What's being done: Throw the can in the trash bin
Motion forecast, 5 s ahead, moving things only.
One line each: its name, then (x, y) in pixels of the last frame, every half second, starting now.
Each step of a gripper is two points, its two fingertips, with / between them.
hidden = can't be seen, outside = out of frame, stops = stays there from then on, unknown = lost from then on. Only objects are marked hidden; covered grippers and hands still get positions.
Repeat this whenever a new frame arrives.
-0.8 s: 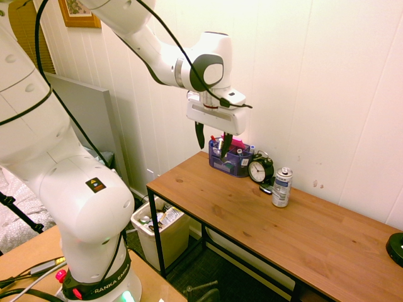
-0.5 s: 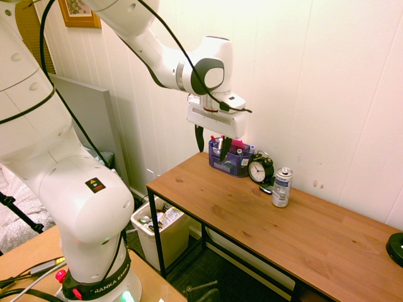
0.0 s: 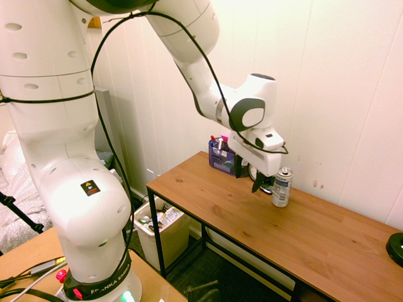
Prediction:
silver and white can: (282, 187) (282, 187) (282, 187) (282, 188) (286, 188) (273, 169) (215, 129) (145, 97) (137, 119) (143, 133) hidden
gripper: (254, 192)/(239, 179) (283, 189)/(270, 177) (291, 189)/(278, 177) (290, 188)/(279, 178) (289, 187)/(282, 181) (285, 184)/(277, 176) (228, 131)/(219, 126) (146, 96)/(137, 94) (136, 116)/(129, 114) (143, 139)/(137, 137) (154, 136)/(148, 134)

